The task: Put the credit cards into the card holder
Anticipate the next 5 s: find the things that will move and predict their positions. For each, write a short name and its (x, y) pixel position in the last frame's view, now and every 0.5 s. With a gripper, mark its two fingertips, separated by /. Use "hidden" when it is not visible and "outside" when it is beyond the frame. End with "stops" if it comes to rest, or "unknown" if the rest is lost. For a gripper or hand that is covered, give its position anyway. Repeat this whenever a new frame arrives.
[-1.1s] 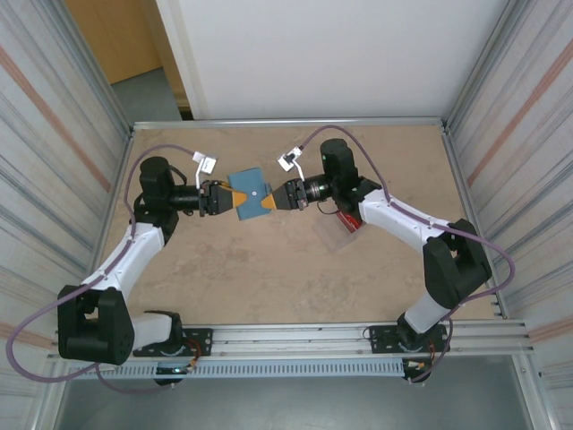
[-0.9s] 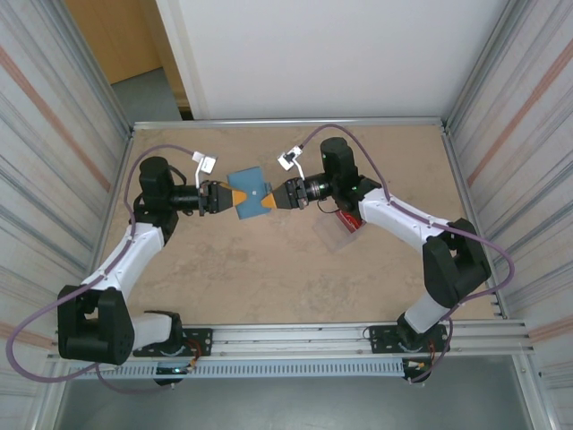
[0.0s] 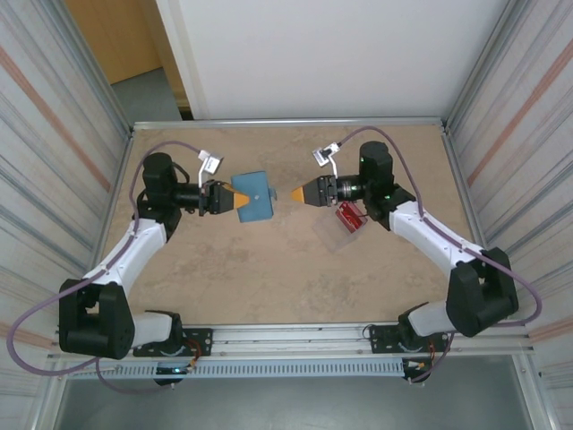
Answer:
blue card holder: (252, 196) (255, 198) (256, 198) (256, 196) (257, 197) (257, 196) (257, 196) (259, 198) (262, 202) (273, 220) (282, 238)
robot's left gripper: (249, 200)/(248, 201) (252, 202)/(251, 203) (253, 201)/(253, 202) (253, 200)/(253, 201) (254, 200)/(253, 201) (255, 200)/(254, 201) (256, 201)/(256, 202) (256, 202)/(256, 202) (256, 203)/(256, 203) (271, 224)/(272, 224) (279, 239)/(281, 238)
robot's right gripper: (291, 196)/(292, 194) (273, 200)/(273, 199) (267, 198)/(267, 198) (263, 196)/(265, 197) (261, 198)/(263, 198) (261, 198)/(262, 198) (257, 197)/(258, 197) (257, 197)/(258, 197) (272, 189)/(277, 189) (323, 195)/(344, 190) (359, 214)/(387, 214)

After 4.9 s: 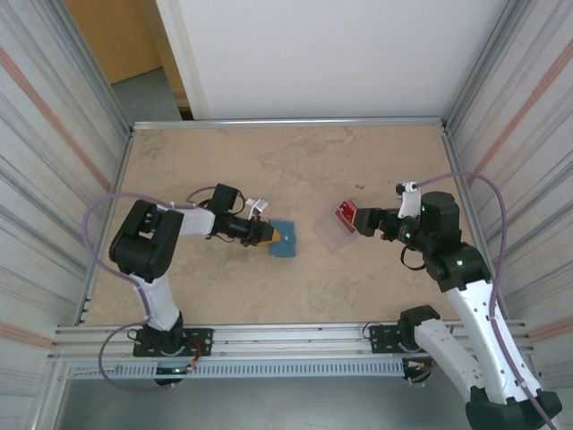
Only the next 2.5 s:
robot's left gripper: (278, 240)/(279, 240) (263, 235)/(277, 231) (223, 207)/(246, 210) (189, 207)/(215, 211) (185, 196)/(212, 202) (185, 201)/(213, 206)
robot's right gripper: (356, 212)/(384, 211) (369, 218)/(399, 223) (384, 209)/(415, 215) (397, 197)/(427, 205) (390, 197)/(419, 204) (382, 199)/(411, 203)

